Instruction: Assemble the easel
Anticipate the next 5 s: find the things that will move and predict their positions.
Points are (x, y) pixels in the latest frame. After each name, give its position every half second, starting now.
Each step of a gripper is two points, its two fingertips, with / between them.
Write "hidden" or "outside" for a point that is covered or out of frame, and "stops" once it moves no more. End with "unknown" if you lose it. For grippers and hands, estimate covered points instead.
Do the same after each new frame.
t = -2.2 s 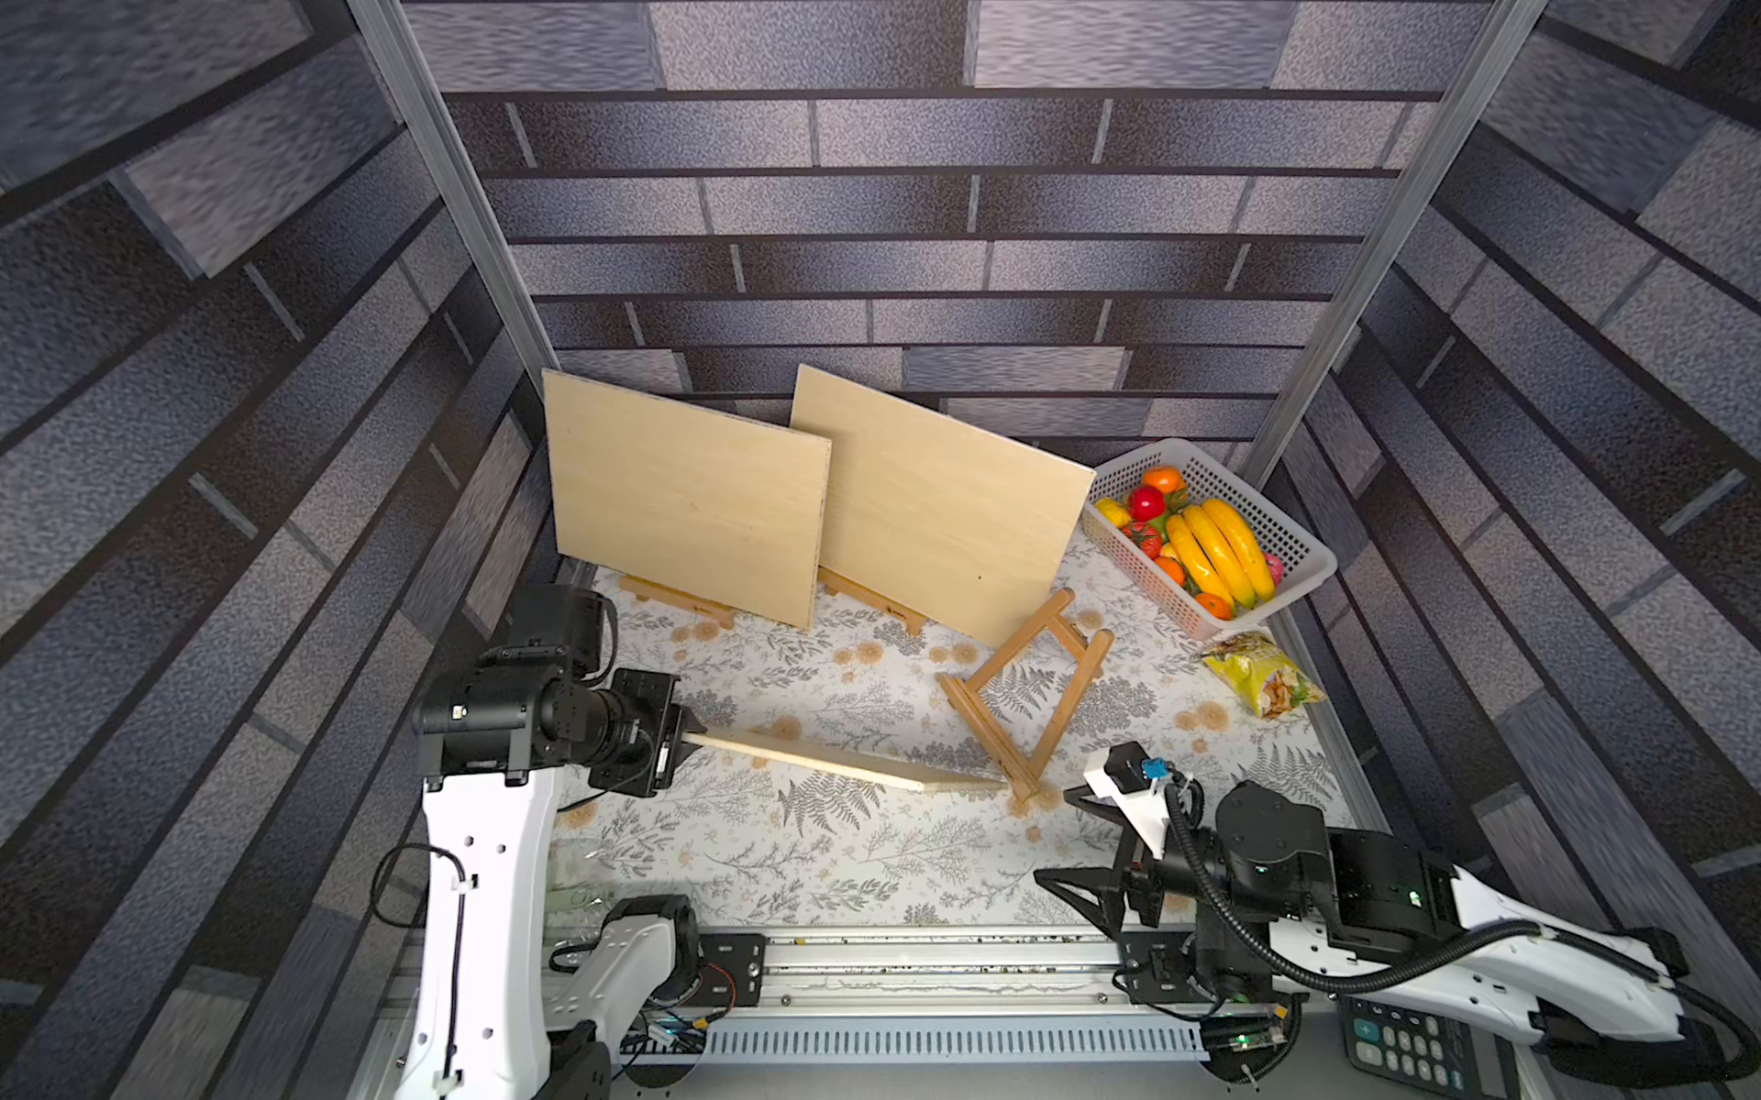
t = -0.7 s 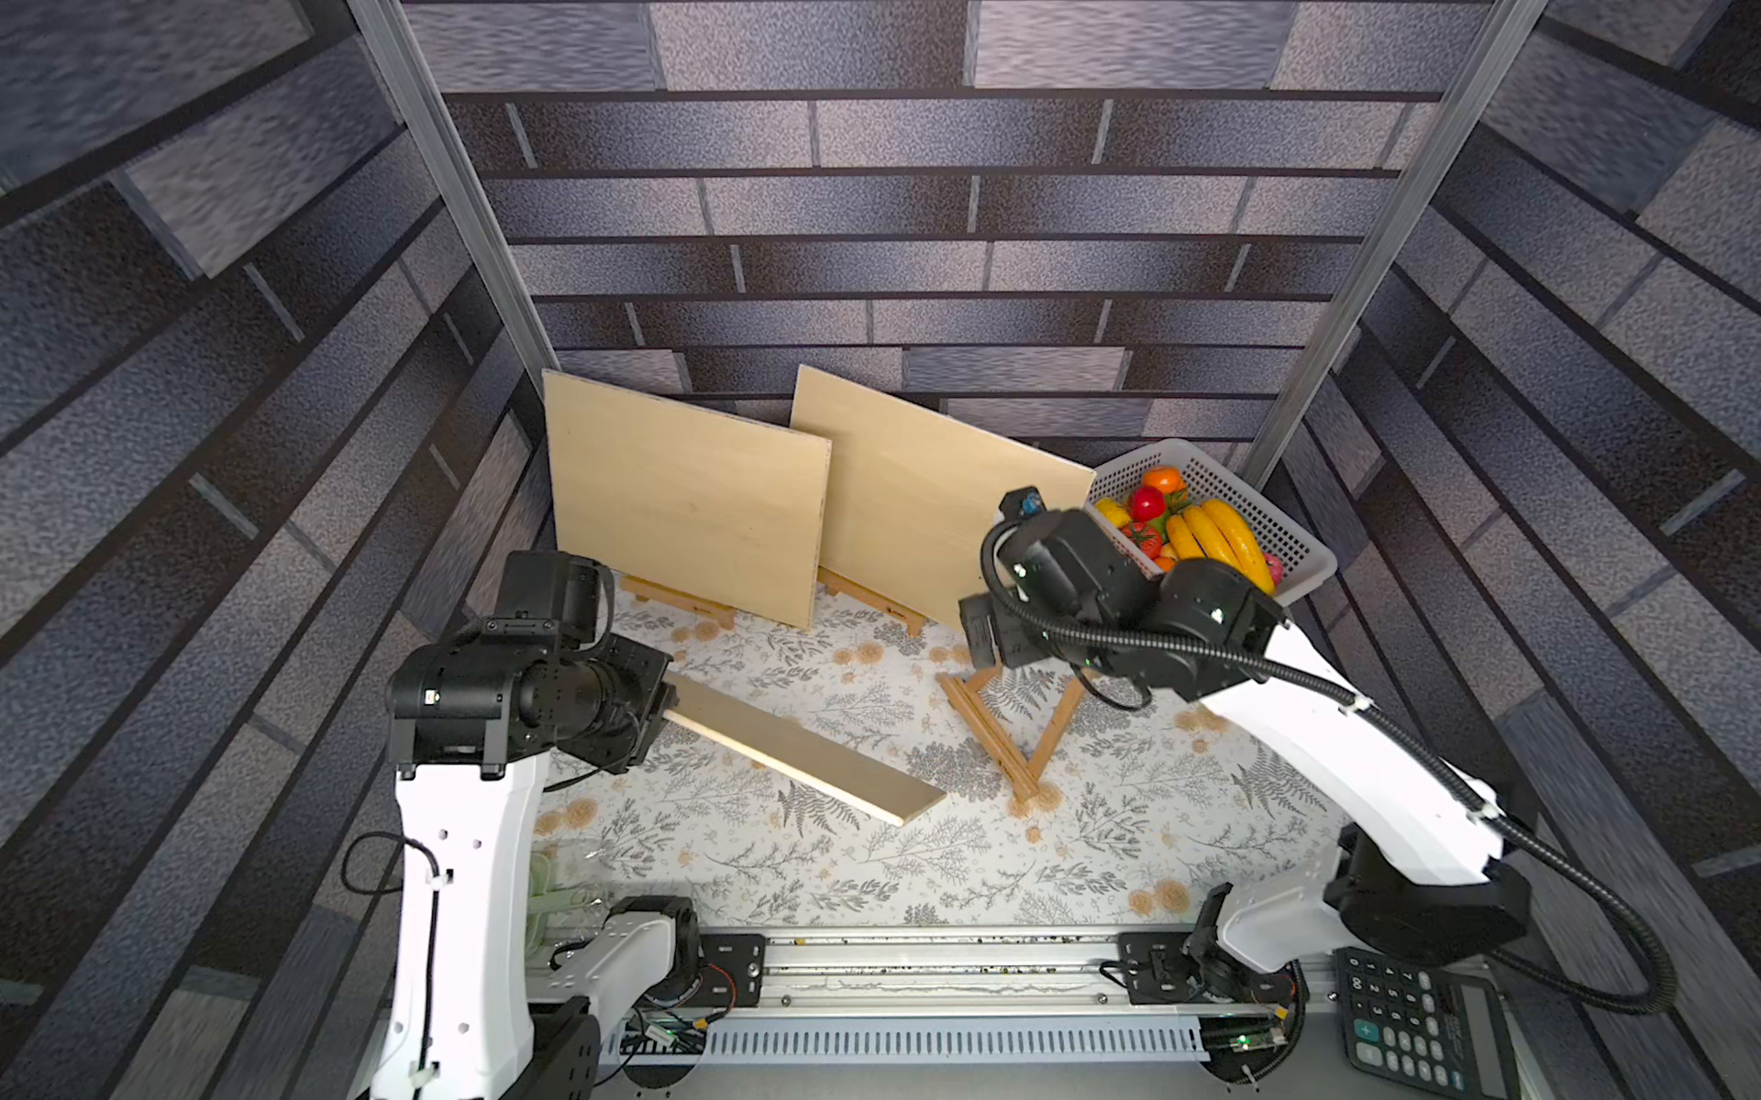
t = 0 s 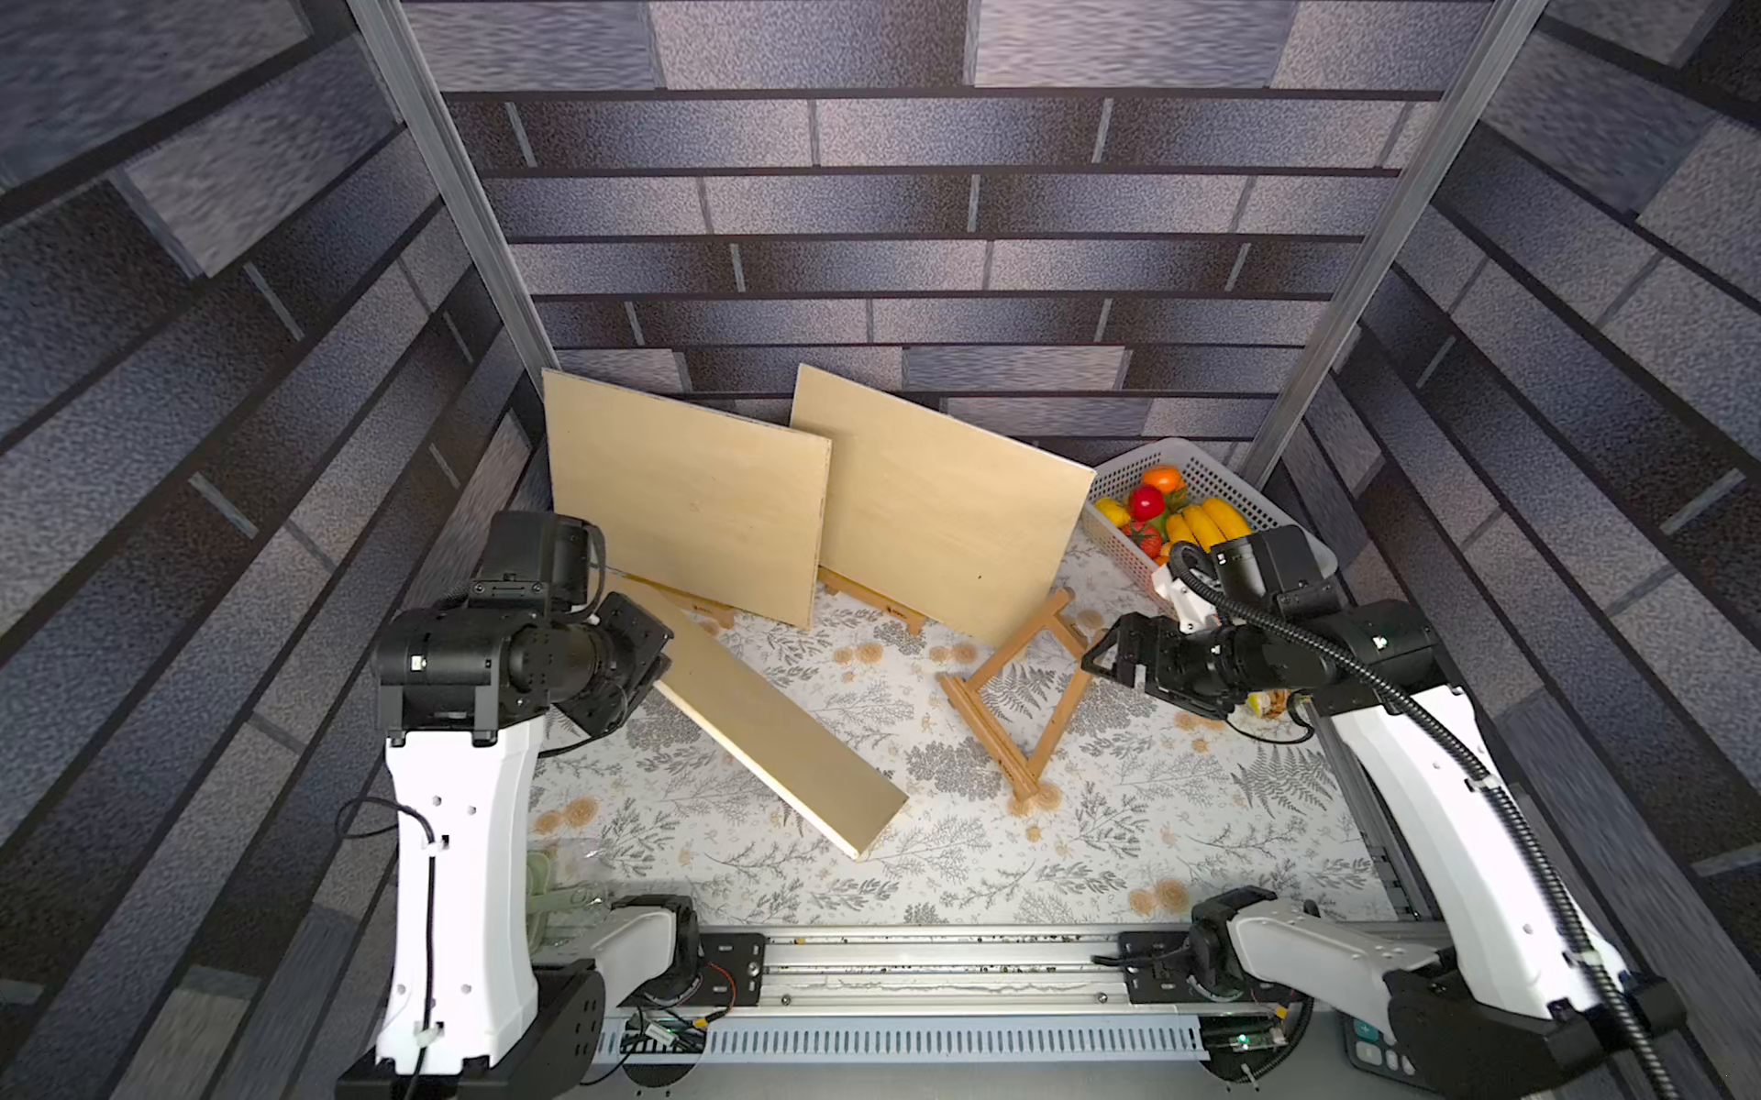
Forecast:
plywood board: (743, 712) (740, 716) (743, 727) (745, 729) (750, 724) (765, 733) (799, 746) (828, 747) (850, 749) (855, 751) (866, 749)
small wooden easel: (1032, 690) (1032, 690) (1032, 690) (1025, 683) (996, 687) (945, 700) (929, 701) (923, 701) stops
robot's left gripper: (660, 669)/(665, 662) (662, 673)/(667, 666) (664, 685)/(669, 678) (668, 684)/(672, 678) (674, 681)/(678, 674) (691, 688)/(696, 682) (741, 681)/(746, 675) (769, 667)/(774, 662) (776, 676)/(782, 671) stops
robot's right gripper: (1088, 662)/(1147, 686) (1076, 646)/(1120, 654) (1076, 649)/(1104, 650) (1068, 648)/(1078, 647) (1047, 652)/(1055, 651) (998, 667)/(1004, 665) (976, 670)/(982, 667) (970, 669)/(976, 666) (963, 669)/(969, 665) stops

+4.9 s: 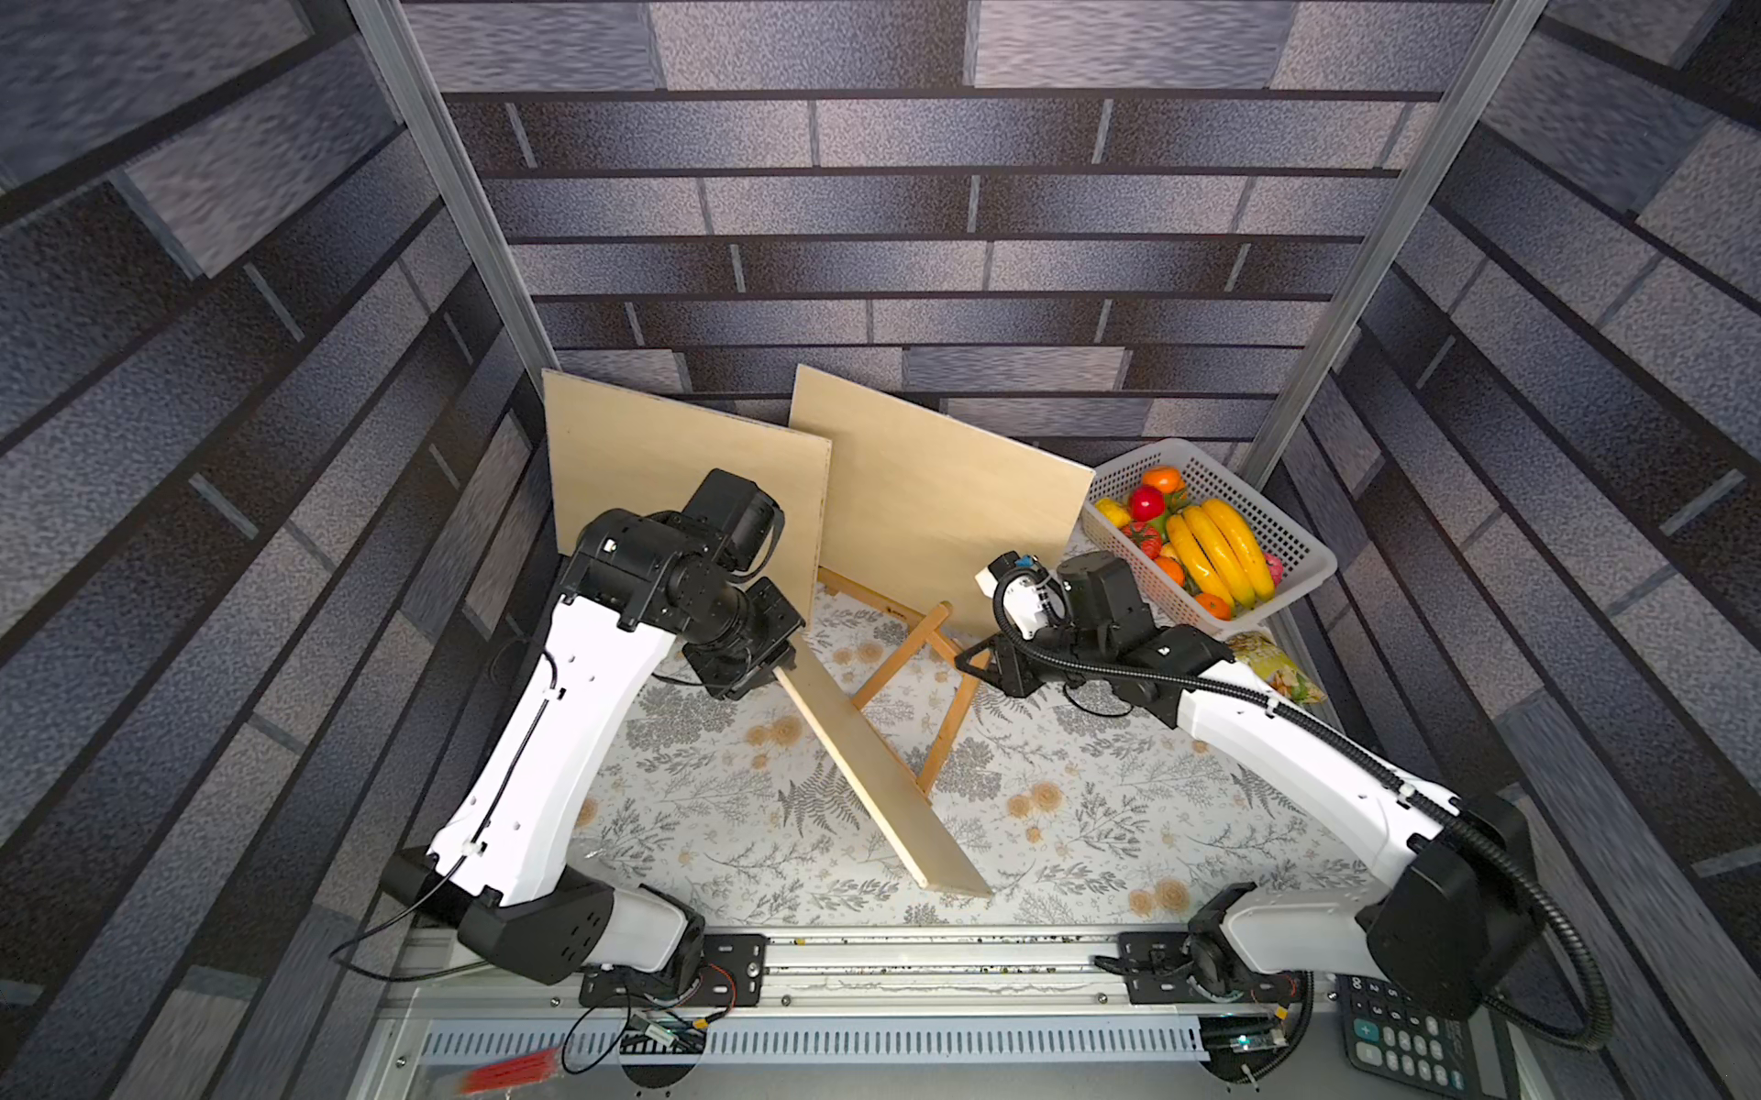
plywood board: (861, 751) (878, 742) (886, 737) (894, 723) (908, 712) (920, 706) (924, 704) (927, 696) (930, 686) stops
robot's left gripper: (786, 672)/(792, 667) (799, 659)/(805, 654) (807, 654)/(812, 649) (821, 627)/(838, 611) (842, 609)/(862, 590) (860, 599)/(884, 575) (864, 597)/(889, 574) (864, 596)/(888, 574) (871, 587)/(895, 564) stops
robot's right gripper: (957, 665)/(963, 662) (956, 660)/(962, 657) (951, 658)/(957, 655) (951, 657)/(958, 653) (952, 658)/(958, 654) (953, 658)/(960, 655) (959, 705)/(975, 695) (973, 715)/(992, 706) (1011, 692)/(1033, 687) (1059, 639)/(1083, 631) (1045, 677)/(1065, 657)

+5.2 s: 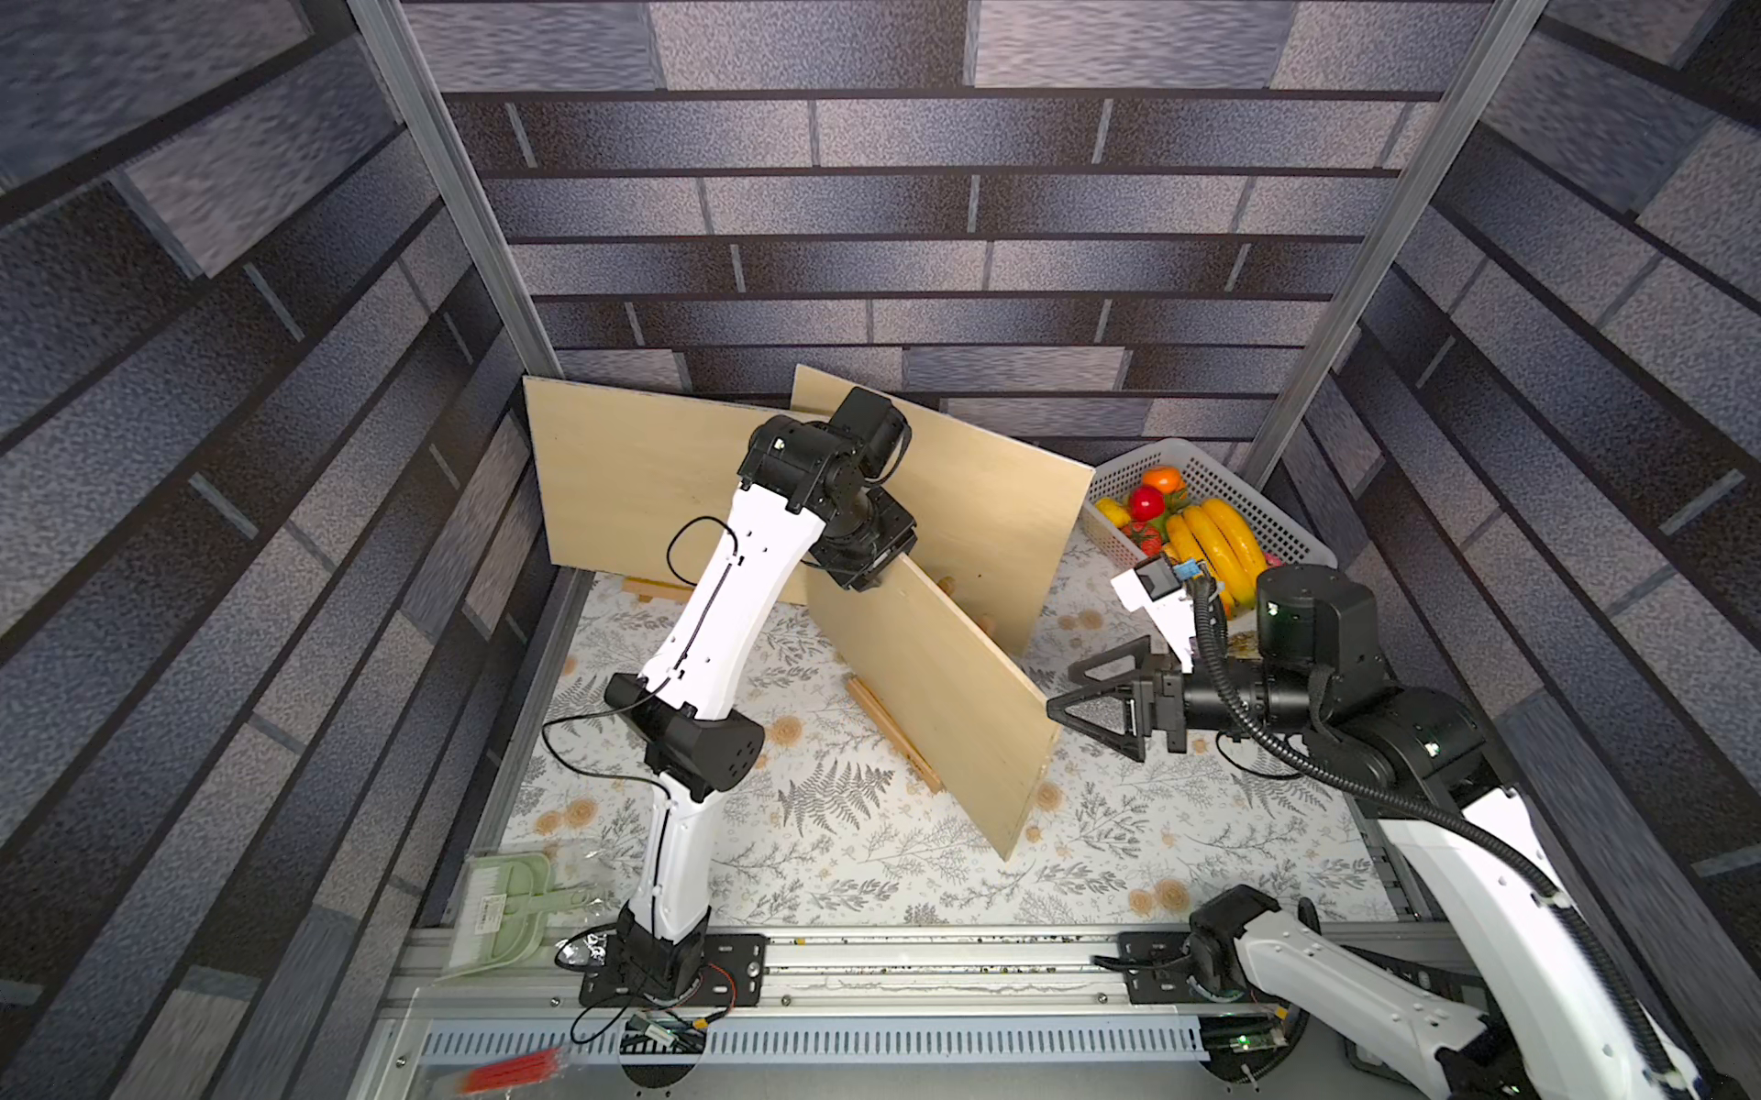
plywood board: (933, 676) (934, 675) (941, 665) (938, 671) (938, 661) (938, 652) (940, 641) stops
robot's left gripper: (876, 580)/(900, 557) (878, 580)/(904, 555) (886, 584)/(925, 547) (873, 592)/(927, 539) (870, 578)/(928, 526) (877, 550)/(936, 496) (842, 544)/(902, 488) (817, 568)/(866, 506) (792, 567)/(838, 501) (780, 573)/(824, 506) (771, 575)/(813, 507)
robot's right gripper: (1047, 707)/(1067, 676) (1020, 719)/(1045, 686) (1023, 710)/(1040, 683) (1017, 709)/(1033, 687) (1015, 706)/(1035, 679) (1018, 693)/(1048, 661) (1016, 678)/(1047, 647) (1019, 676)/(1054, 643) (1022, 675)/(1066, 638) (1023, 696)/(1070, 659) (1039, 696)/(1090, 662)

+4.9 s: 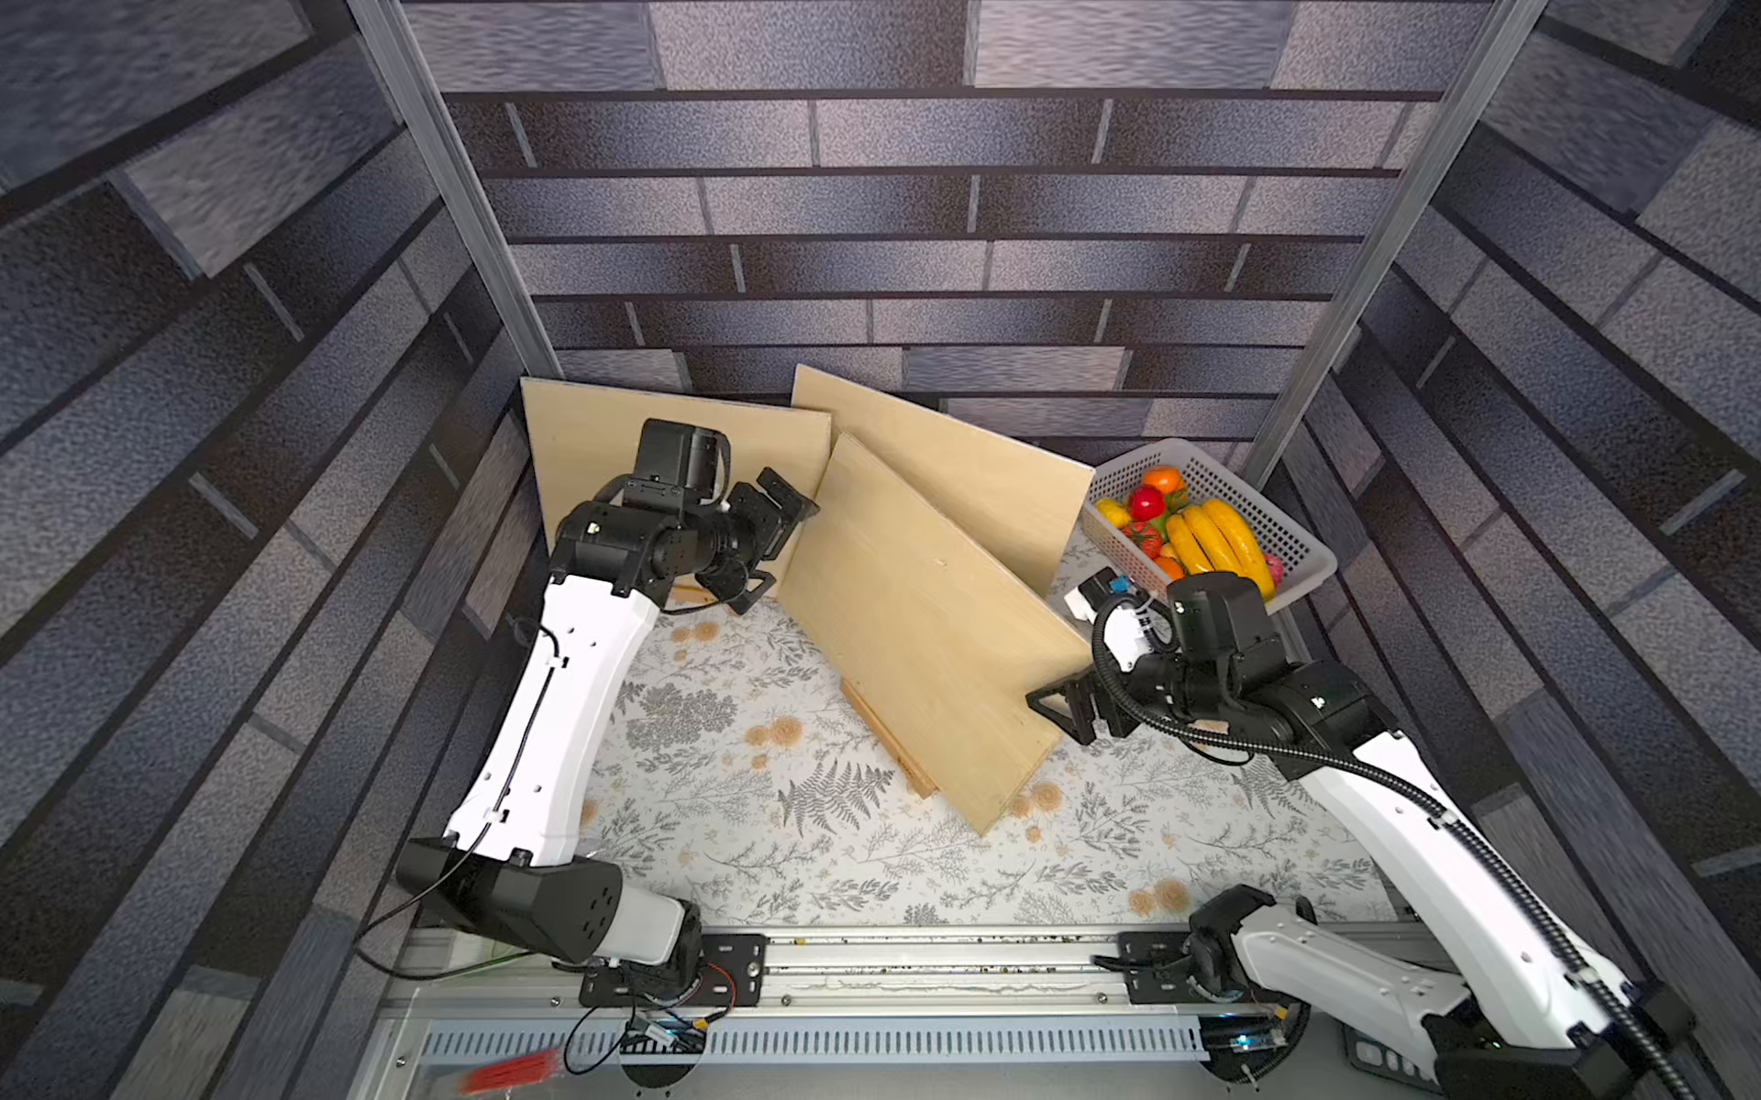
robot's left gripper: (773, 576)/(815, 508) (753, 586)/(791, 516) (739, 591)/(778, 521) (690, 589)/(736, 525) (619, 632)/(684, 582) (634, 664)/(690, 615) (635, 643)/(700, 607) (624, 645)/(691, 610) (630, 645)/(697, 611) (642, 644)/(708, 612) (656, 632)/(728, 606)
robot's right gripper: (1032, 698)/(1081, 662) (1053, 688)/(1108, 657) (1068, 687)/(1124, 659) (1111, 605)/(1176, 588) (1127, 511)/(1193, 546) (1117, 541)/(1162, 587) (1133, 547)/(1172, 594) (1082, 571)/(1110, 599) (1056, 621)/(1083, 629) (1044, 662)/(1059, 662) (1053, 678)/(1063, 675)

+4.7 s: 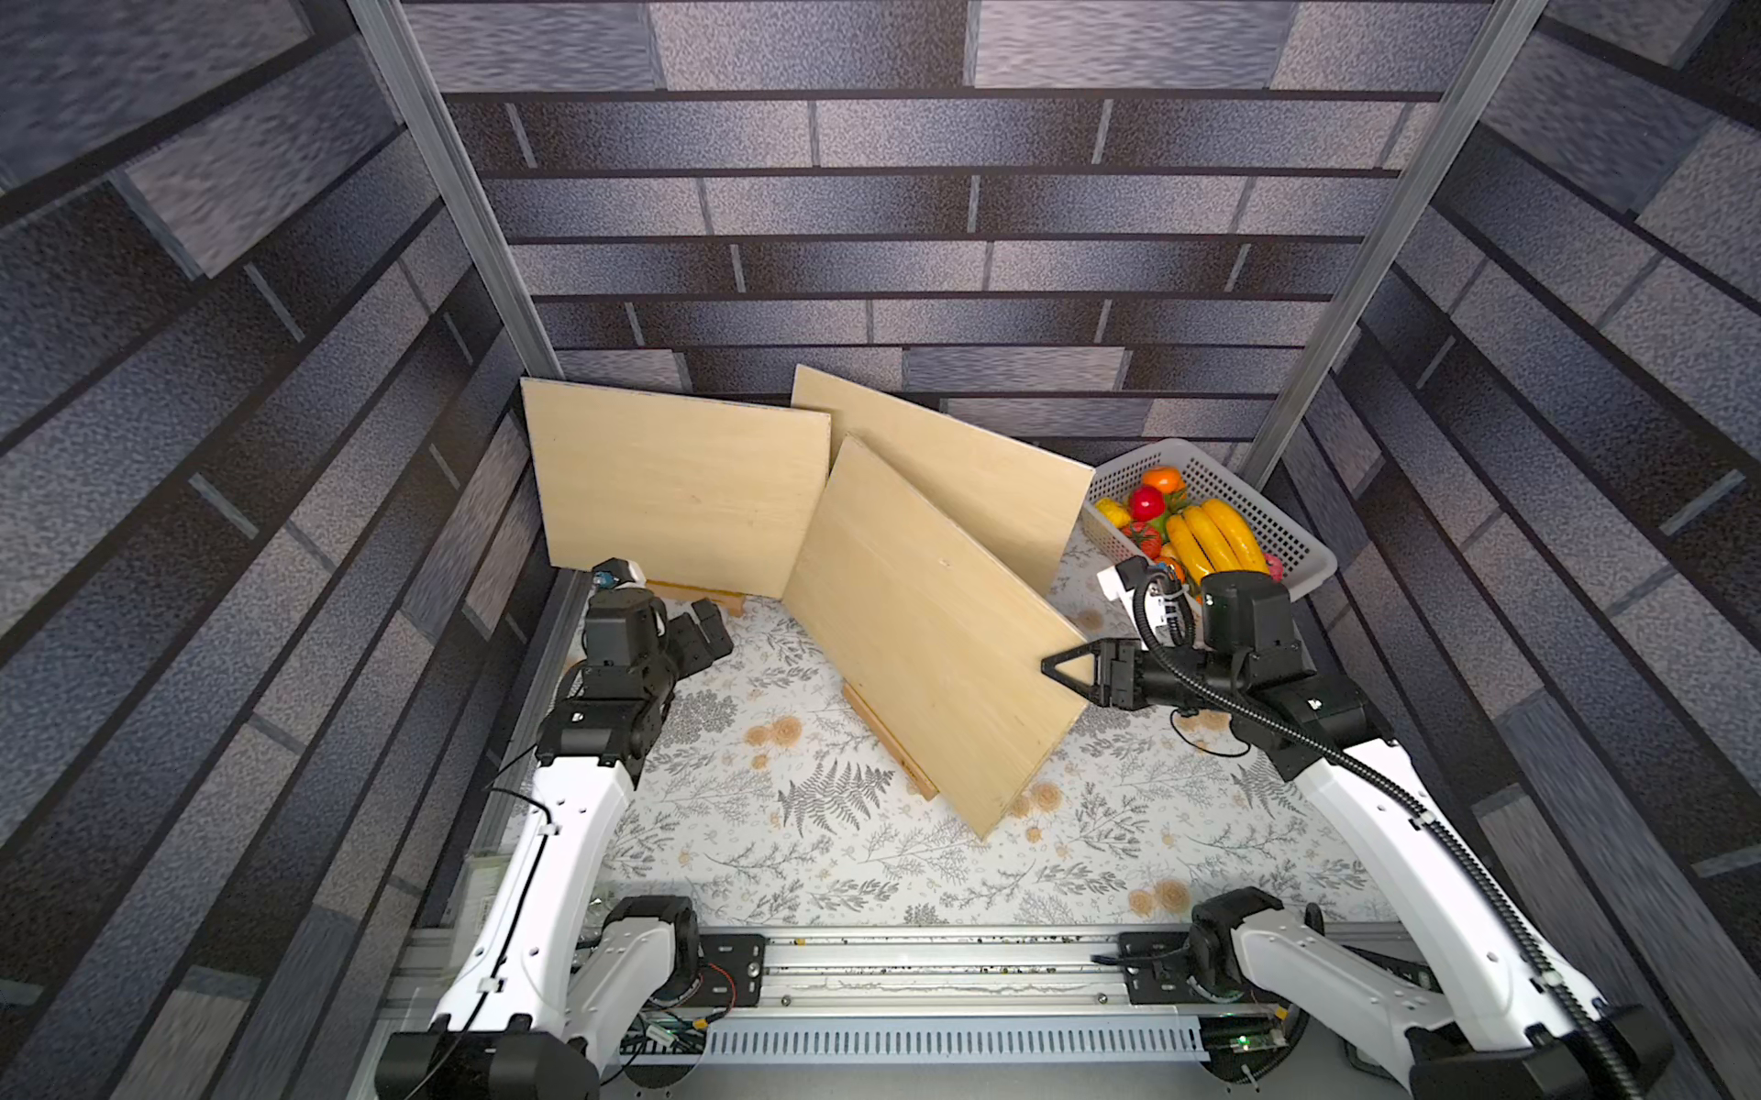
plywood board: (938, 635) (938, 635) (938, 639) (946, 641) (959, 643) (962, 648) stops
robot's right gripper: (1044, 666)/(1060, 665) (1059, 678)/(1069, 675) (1071, 676)/(1075, 674) (1078, 683)/(1082, 680) (1089, 704)/(1093, 702) (1088, 706)/(1092, 703) (1098, 713)/(1101, 711) (1095, 732)/(1120, 713) (1078, 722)/(1114, 698) (1072, 699)/(1121, 671) (1109, 632)/(1173, 611)

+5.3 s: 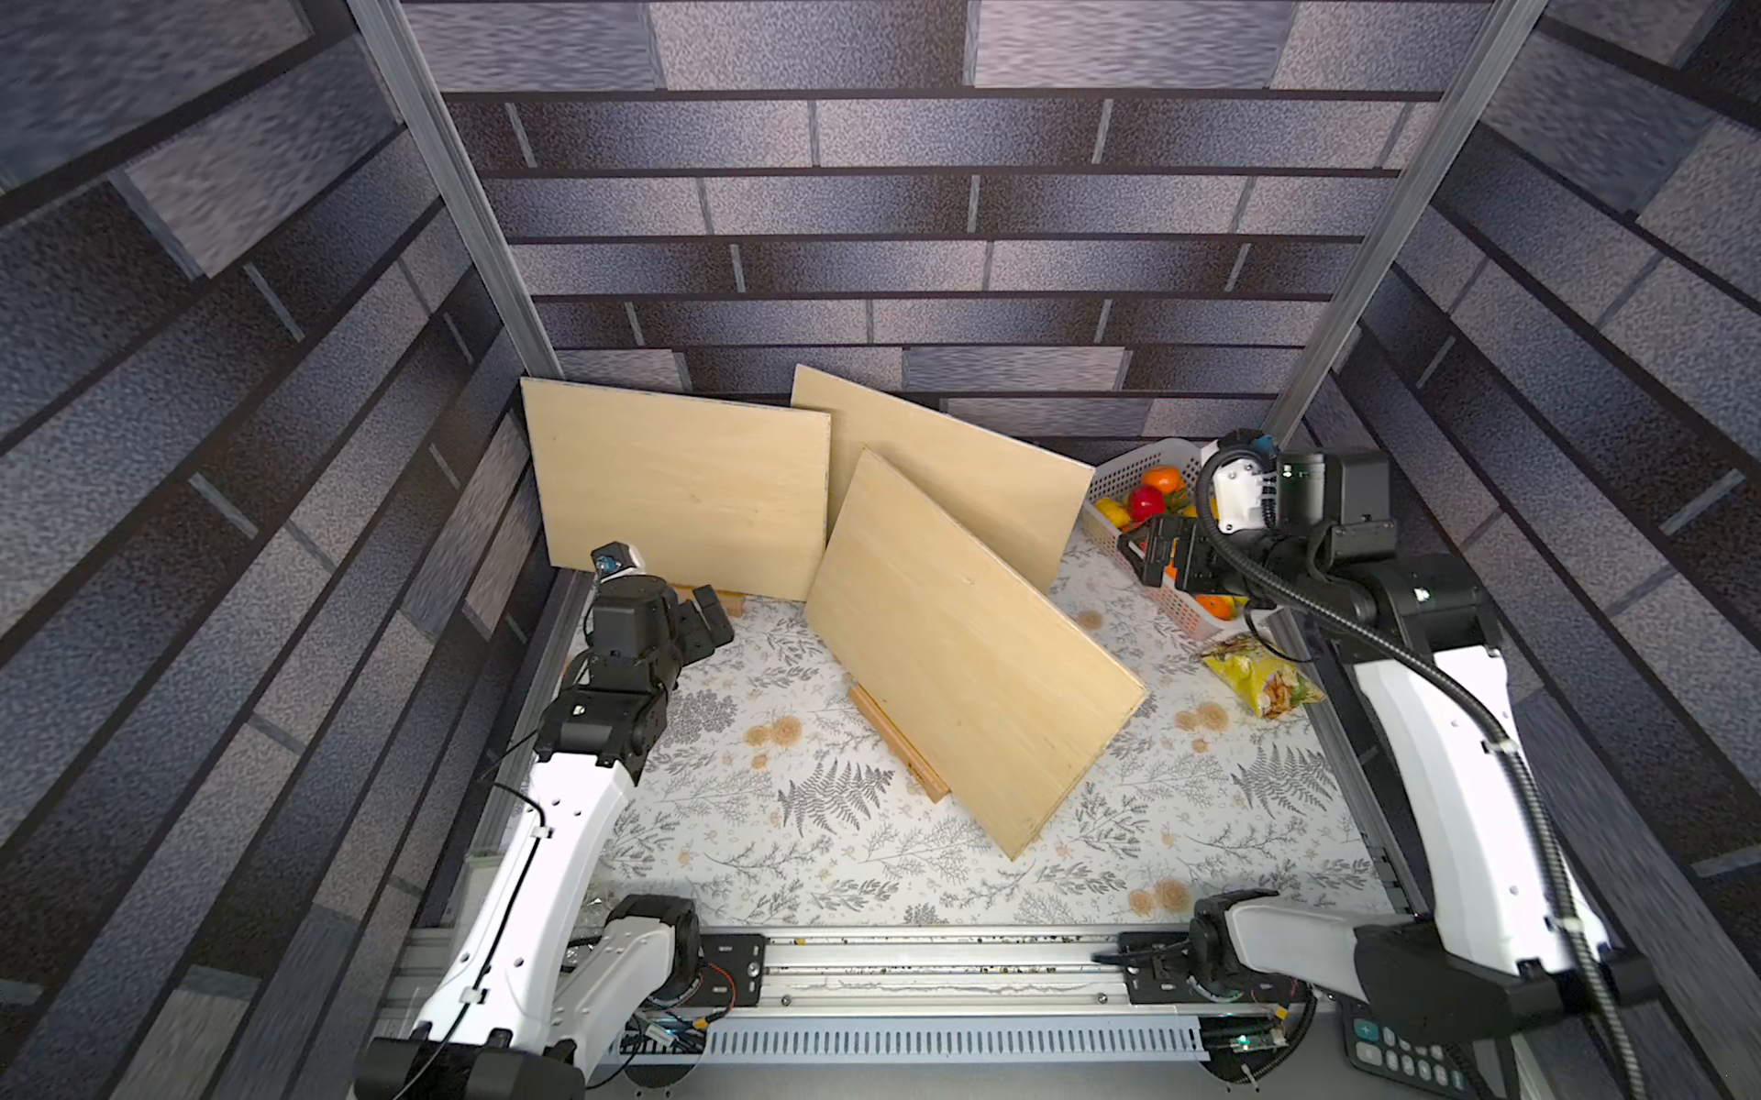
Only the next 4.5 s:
robot's left gripper: (636, 626)/(709, 596) (619, 641)/(688, 609) (623, 654)/(690, 625) (622, 640)/(685, 614) (664, 652)/(726, 640) stops
robot's right gripper: (1127, 541)/(1201, 548) (1138, 580)/(1200, 602) (1139, 572)/(1204, 591) (1131, 580)/(1193, 596) (1127, 583)/(1191, 595) (1120, 622)/(1183, 631) (1120, 653)/(1183, 659) (1122, 638)/(1186, 645) stops

